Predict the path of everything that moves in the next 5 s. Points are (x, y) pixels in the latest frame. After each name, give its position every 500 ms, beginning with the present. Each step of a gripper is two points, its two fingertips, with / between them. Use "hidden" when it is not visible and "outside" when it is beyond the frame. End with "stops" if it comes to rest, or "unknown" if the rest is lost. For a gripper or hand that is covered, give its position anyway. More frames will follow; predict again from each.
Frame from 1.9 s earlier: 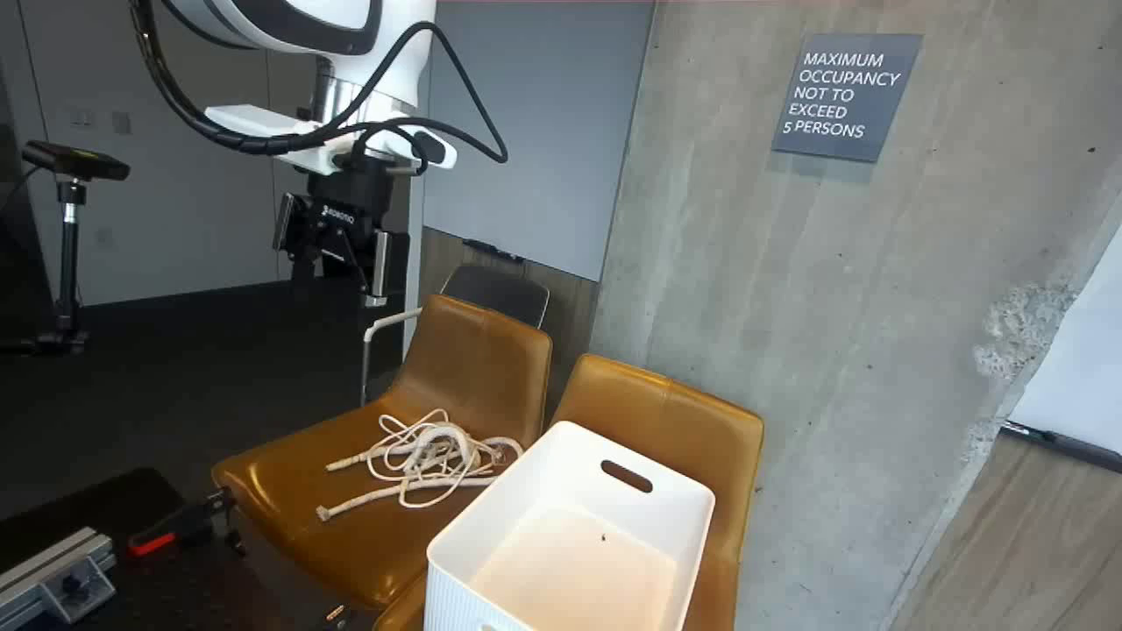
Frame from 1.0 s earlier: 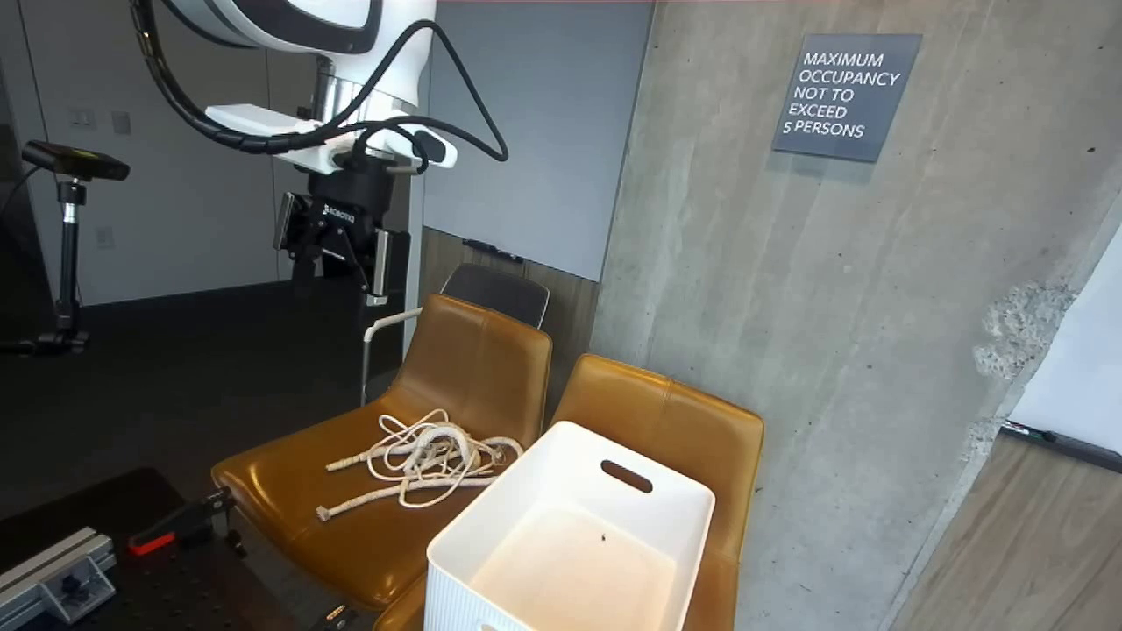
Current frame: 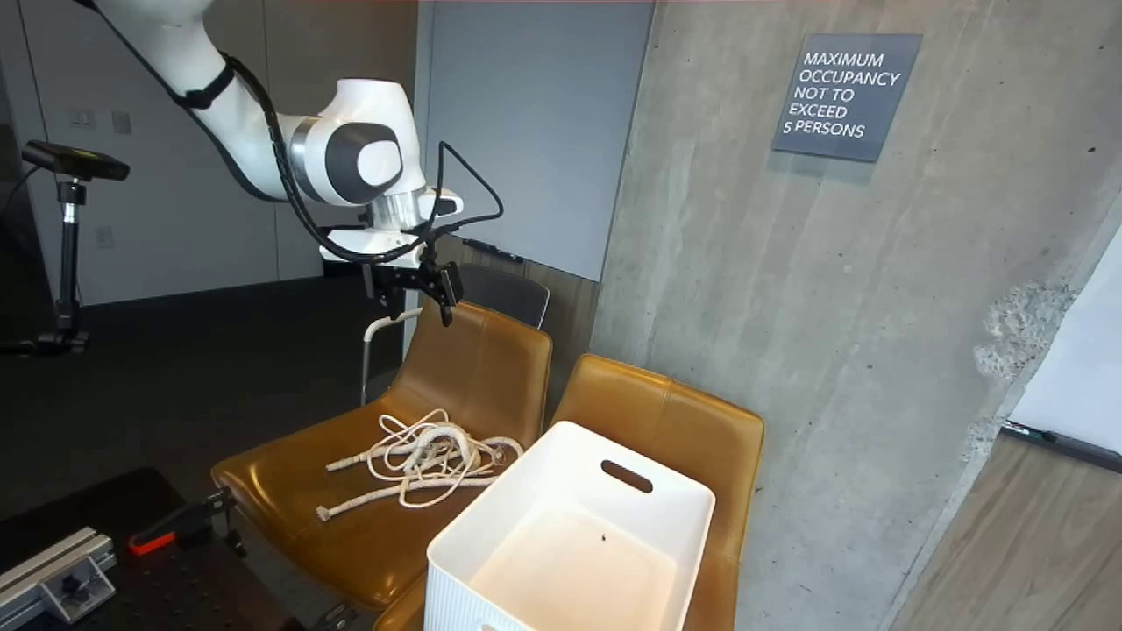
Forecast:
tangled white rope: (431, 450) (431, 450) (431, 450) (431, 451) (431, 453) (431, 454) (431, 457) (432, 452) (439, 430) (489, 399) (556, 341)
gripper: (448, 322)/(400, 317) (482, 379)/(437, 379) (491, 413)/(449, 418) (483, 420)/(441, 428) (470, 443)/(430, 454) (474, 444)/(435, 455) (457, 454)/(432, 459) (447, 448)/(444, 448) (460, 395)/(458, 395) (515, 332)/(512, 332) (601, 246)/(598, 247)

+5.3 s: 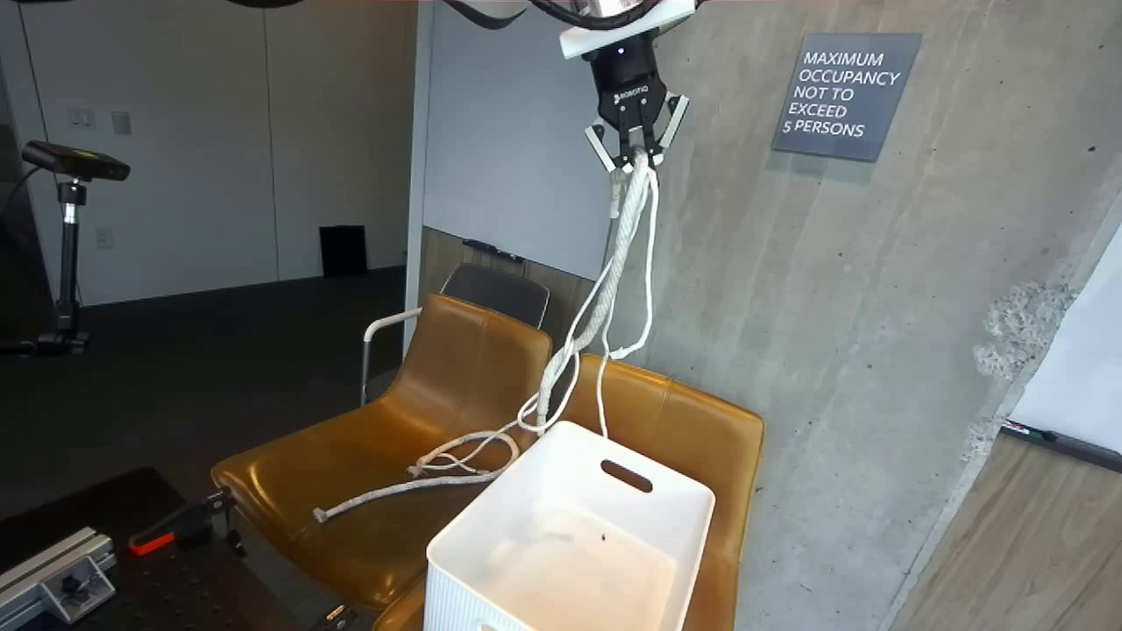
tangled white rope: (600, 298) (681, 285) (682, 344) (641, 439) (601, 534) (593, 561) (591, 573) stops
gripper: (655, 188)/(651, 190) (785, 80)/(779, 83) (790, 182)/(784, 184) (731, 288)/(726, 288) (690, 344)/(665, 343) (672, 368)/(616, 365) (577, 363)/(525, 365) (510, 387)/(459, 390) (477, 423)/(428, 430) (471, 444)/(423, 450) (472, 459)/(426, 464)

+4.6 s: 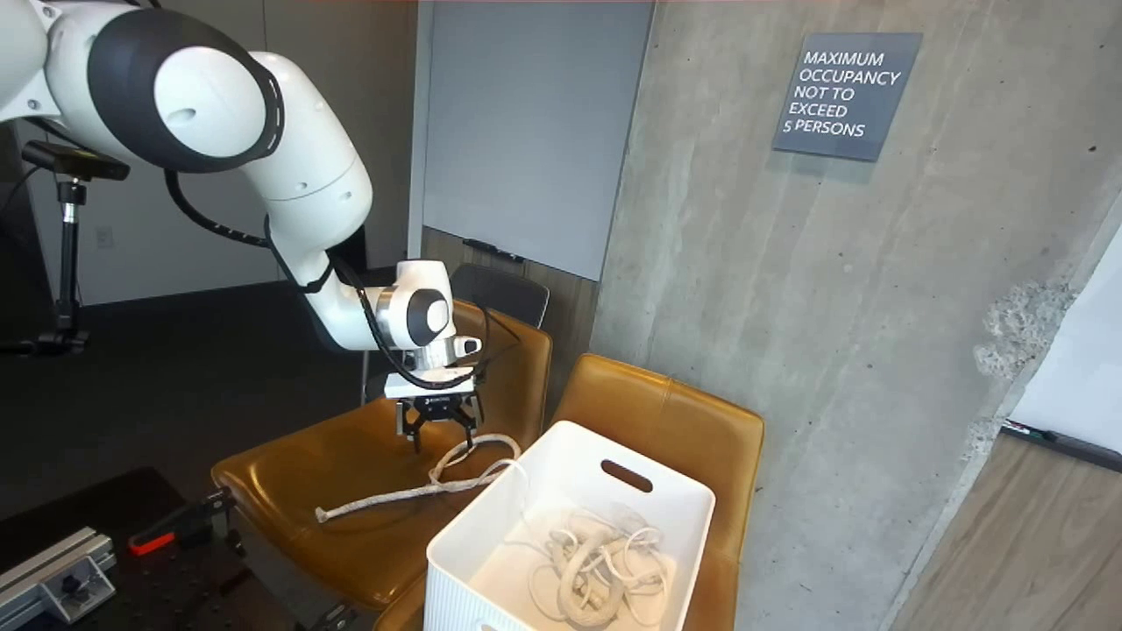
long white rope: (445, 473) (445, 473) (438, 477) (420, 481) (419, 481) (462, 445) (520, 390) (593, 393) (626, 476) (611, 527) (607, 545)
gripper: (471, 445)/(424, 450) (473, 465)/(427, 470) (465, 483)/(421, 485) (446, 492)/(421, 492) (433, 499)/(433, 499) (465, 448)/(465, 448) (530, 350)/(530, 350) (619, 268)/(619, 268) (691, 332)/(691, 332) (615, 435)/(608, 434) (625, 443)/(582, 440)

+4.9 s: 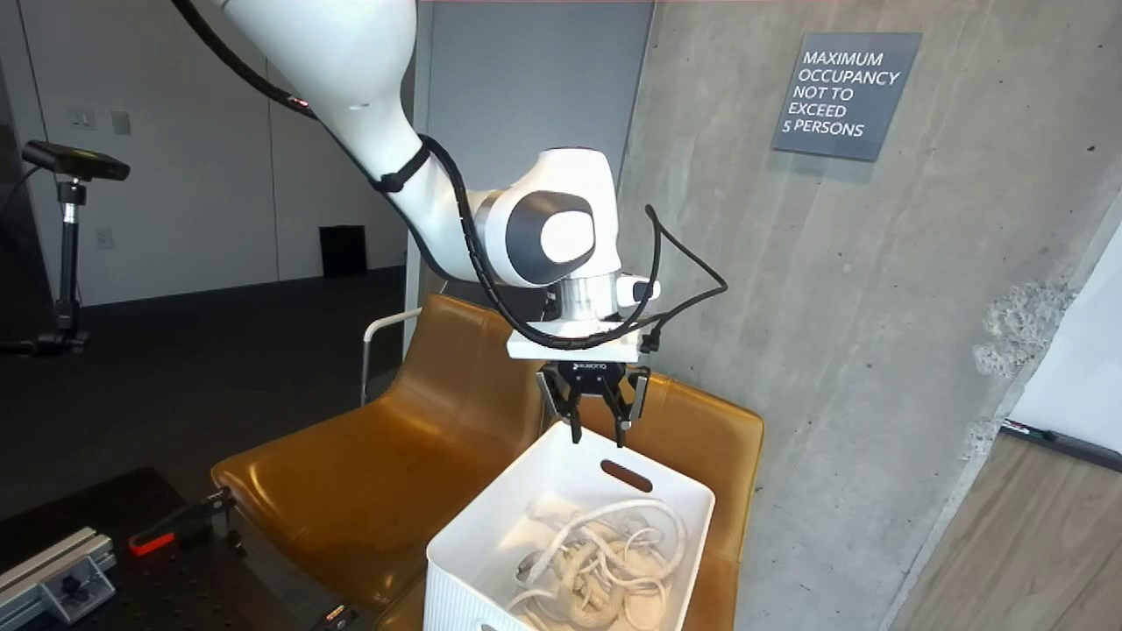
tangled white rope: (587, 582) (587, 582) (587, 582) (587, 582) (587, 582) (586, 584) (586, 586) (579, 557) (567, 506) (556, 455) (527, 377)
gripper: (621, 443)/(582, 440) (638, 460)/(573, 452) (630, 497)/(568, 486) (609, 536)/(552, 526) (607, 587)/(551, 575) (602, 596)/(556, 587) (592, 595)/(578, 592) (580, 587)/(578, 586) (569, 524)/(568, 524) (557, 437)/(556, 437) (541, 299)/(540, 299)

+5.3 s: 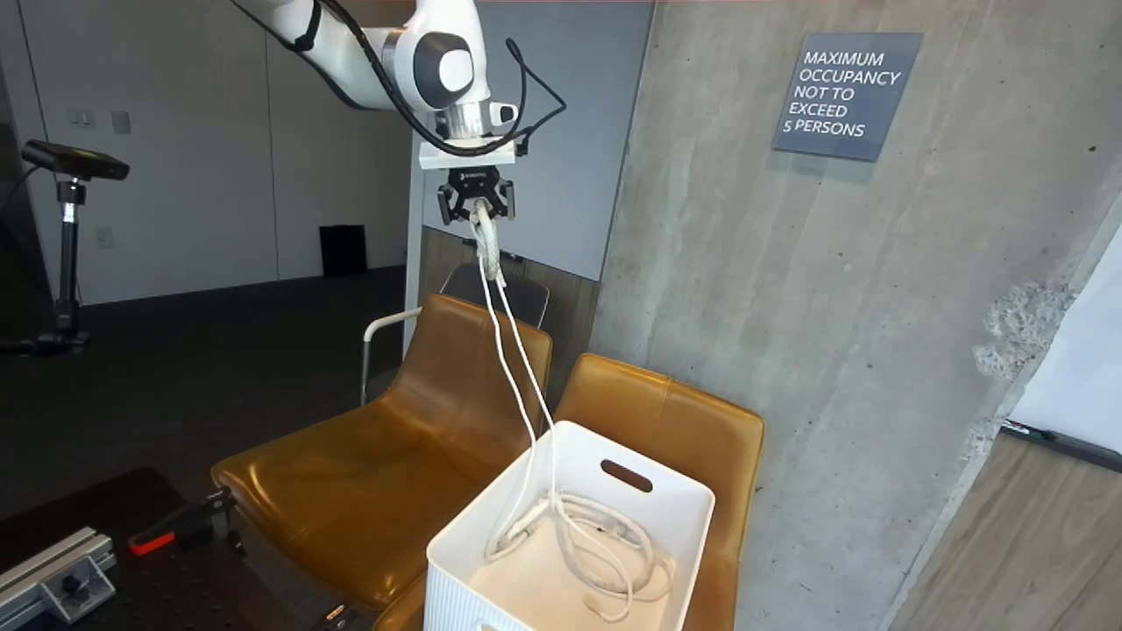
tangled white rope: (501, 315) (439, 286) (398, 293) (417, 305) (440, 346) (441, 390) (419, 413) (402, 441) (392, 467) stops
gripper: (486, 236)/(486, 236) (407, 211)/(407, 211) (384, 218)/(384, 218) (401, 225)/(401, 225) (452, 285)/(452, 285) (448, 352)/(447, 352) (406, 384)/(406, 384) (407, 398)/(387, 395) (462, 369)/(417, 370) (492, 403)/(452, 415) (509, 428)/(481, 445)

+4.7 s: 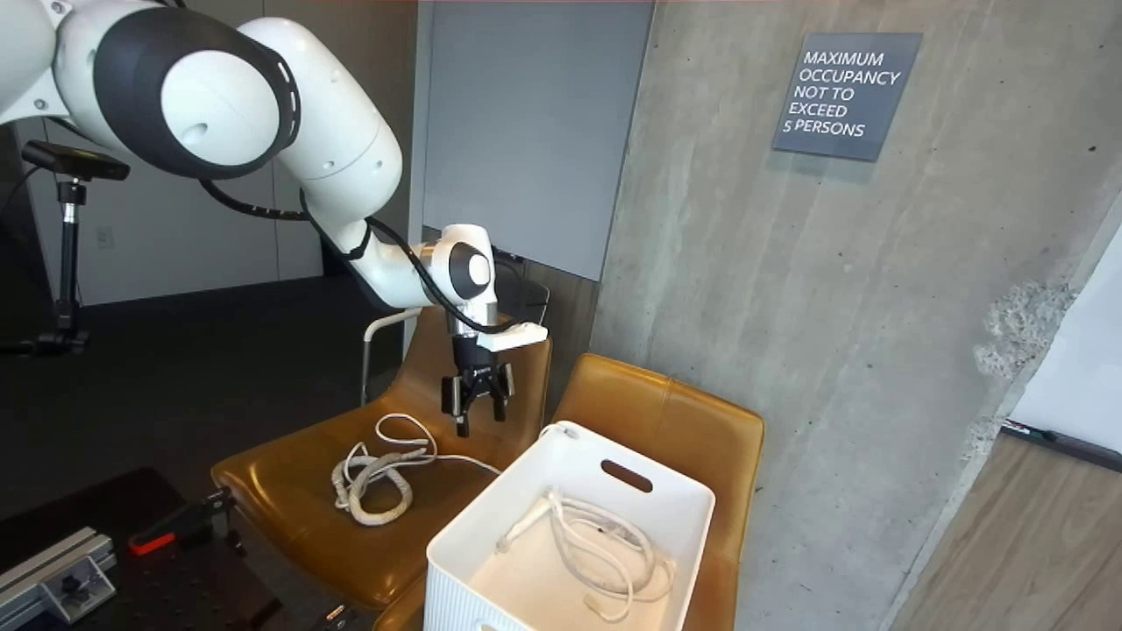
gripper: (501, 420)/(467, 434) (517, 434)/(493, 454) (534, 447)/(516, 467) (535, 466)/(528, 474) (516, 463)/(515, 464) (430, 387)/(429, 387) (418, 365)/(416, 366) (435, 349)/(410, 350) (493, 340)/(449, 348) (559, 358)/(505, 369) (633, 363)/(581, 379)

